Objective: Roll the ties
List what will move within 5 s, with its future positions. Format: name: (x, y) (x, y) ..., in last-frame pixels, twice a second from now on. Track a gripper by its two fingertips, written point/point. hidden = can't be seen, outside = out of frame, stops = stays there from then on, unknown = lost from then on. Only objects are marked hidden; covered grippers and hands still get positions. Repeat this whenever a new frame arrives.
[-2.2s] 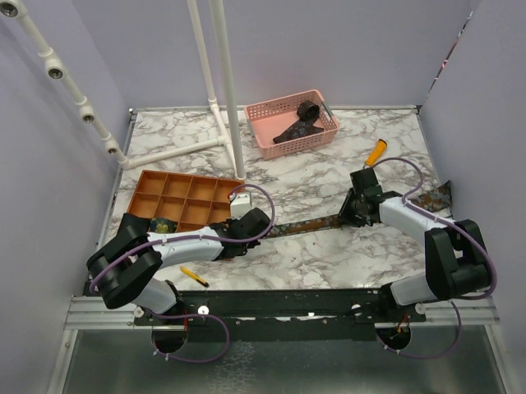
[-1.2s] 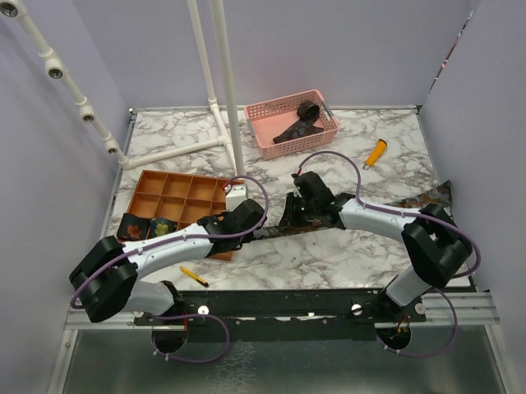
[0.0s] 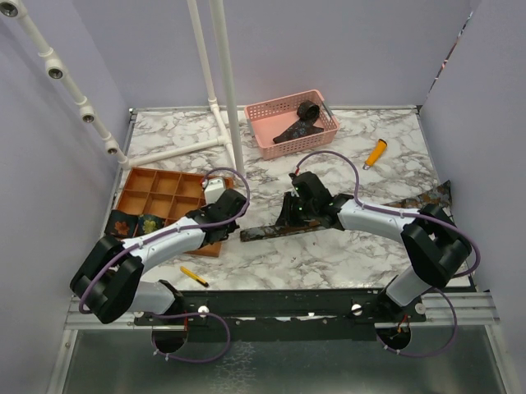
orange compartment tray: (168, 210) (160, 210) stops
rolled tie with orange flower: (121, 224) (111, 222) (105, 221) stops
rolled tie with green flower: (150, 227) (140, 226) (134, 226) stops
robot's left gripper: (226, 223)/(227, 223) (214, 224)/(215, 223) (237, 232)/(238, 232) (237, 234)/(245, 231) (237, 233)/(248, 229) (238, 233)/(244, 232) (242, 233)/(242, 233) (241, 235)/(247, 234) (246, 236)/(246, 236) (244, 239)/(244, 239) (240, 239)/(240, 239)
robot's right gripper: (276, 224)/(278, 224) (273, 226)/(275, 226) (251, 232)/(251, 232) (250, 241)/(250, 241) (252, 238)/(252, 238) (259, 233)/(259, 233) (265, 231)/(265, 231) (266, 232)/(266, 232) (266, 232)/(266, 232) stops

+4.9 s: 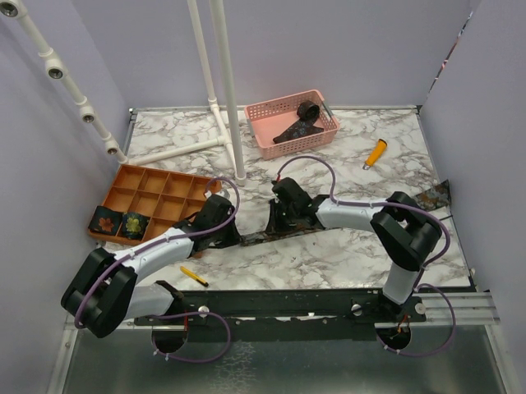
robot's right gripper: (269, 230)/(269, 230) (270, 229)/(271, 229) (270, 236)/(274, 235) (274, 235)/(274, 235) (275, 235)/(279, 234) (267, 233)/(274, 232) (270, 237)/(270, 237) (274, 232)/(274, 232) (278, 239)/(278, 239) (266, 238)/(276, 235) (270, 238)/(270, 238)

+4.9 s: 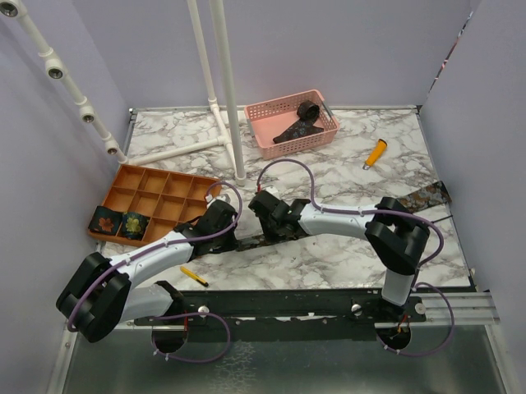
robot's left gripper: (237, 244)/(237, 244) (239, 244)/(239, 244) (239, 244)/(239, 244) (239, 245)/(239, 245) (239, 245)/(239, 245) (239, 244)/(239, 244) (239, 244)/(239, 244) (239, 245)/(239, 245) (237, 241)/(237, 241) (232, 235)/(232, 235) (248, 238)/(248, 238)
robot's right gripper: (269, 239)/(270, 238) (273, 237)/(273, 237) (275, 242)/(275, 242) (273, 244)/(276, 243) (268, 242)/(285, 237) (259, 243)/(259, 243) (259, 243)/(259, 243) (261, 241)/(261, 241) (254, 240)/(254, 240) (246, 246)/(246, 246) (240, 249)/(240, 249)

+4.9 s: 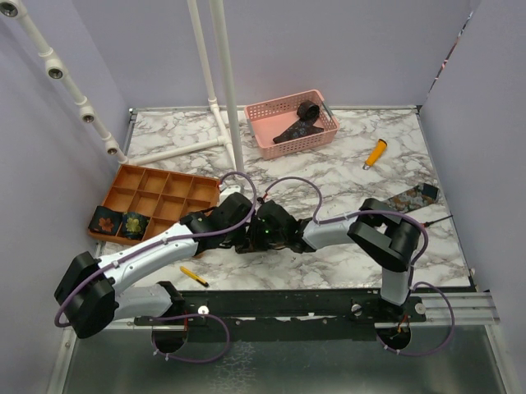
brown floral patterned tie: (350, 221) (355, 220) (360, 219) (362, 220) (362, 221) (363, 222) (363, 222) (365, 222) (370, 221) (375, 223) (376, 226)
robot's left gripper: (245, 236)/(245, 236) (257, 239)/(257, 239) (255, 240)/(255, 240) (254, 240)/(254, 240) (252, 241)/(252, 241) (251, 240)/(251, 240) (262, 240)/(262, 240) (274, 245)/(274, 245) (285, 250)/(285, 250) (282, 249)/(292, 252) (282, 243)/(298, 248)
robot's right gripper: (241, 249)/(241, 249) (249, 252)/(249, 252) (259, 251)/(259, 251) (274, 245)/(277, 245) (312, 218)/(314, 219) (315, 227)/(315, 227) (314, 231)/(315, 232) (316, 232)/(316, 233) (316, 233)/(316, 233) (319, 237)/(322, 238) (318, 238)/(326, 241)

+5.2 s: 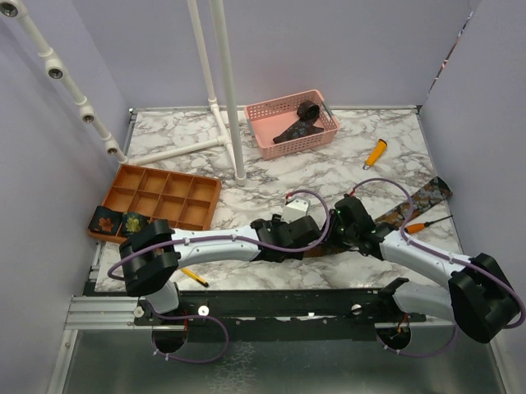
brown floral patterned tie: (376, 227) (373, 228) (371, 229) (370, 229) (370, 228) (372, 226) (377, 224) (389, 218) (395, 215) stops
robot's left gripper: (281, 242)/(298, 247) (255, 236)/(275, 239) (231, 241)/(250, 240) (248, 245)/(262, 246) (258, 247)/(258, 247) (256, 234)/(256, 234) (260, 235)/(260, 235) (271, 238)/(271, 238) (281, 242)/(281, 242) (290, 245)/(291, 245) (296, 242)/(297, 242)
robot's right gripper: (317, 237)/(327, 241) (304, 238)/(316, 240) (289, 243)/(300, 244) (286, 244)/(296, 244) (286, 243)/(296, 244) (293, 245)/(302, 246) (304, 239)/(313, 241) (319, 242)/(328, 247) (322, 243)/(331, 248) stops

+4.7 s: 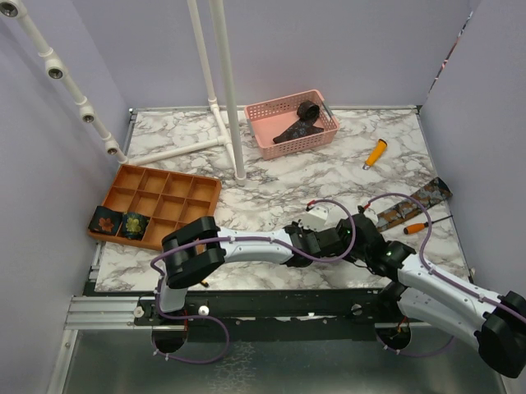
brown floral patterned tie: (396, 215) (393, 217) (389, 219) (384, 221) (375, 223) (375, 223) (375, 223) (372, 222) (370, 222) (366, 220) (359, 223)
robot's left gripper: (294, 242)/(295, 243) (293, 241)/(301, 244) (288, 237)/(304, 244) (263, 225)/(286, 230) (249, 228)/(267, 226) (260, 234)/(275, 234) (269, 239)/(282, 238) (273, 240)/(280, 239) (275, 242)/(275, 242) (266, 241)/(266, 241) (254, 237)/(254, 237)
robot's right gripper: (323, 243)/(333, 248) (323, 244)/(334, 249) (321, 242)/(333, 248) (304, 239)/(317, 243) (293, 236)/(301, 238) (293, 240)/(298, 241) (293, 240)/(296, 240) (290, 239)/(292, 240) (289, 239)/(292, 240) (290, 237)/(293, 238) (306, 218)/(309, 220)

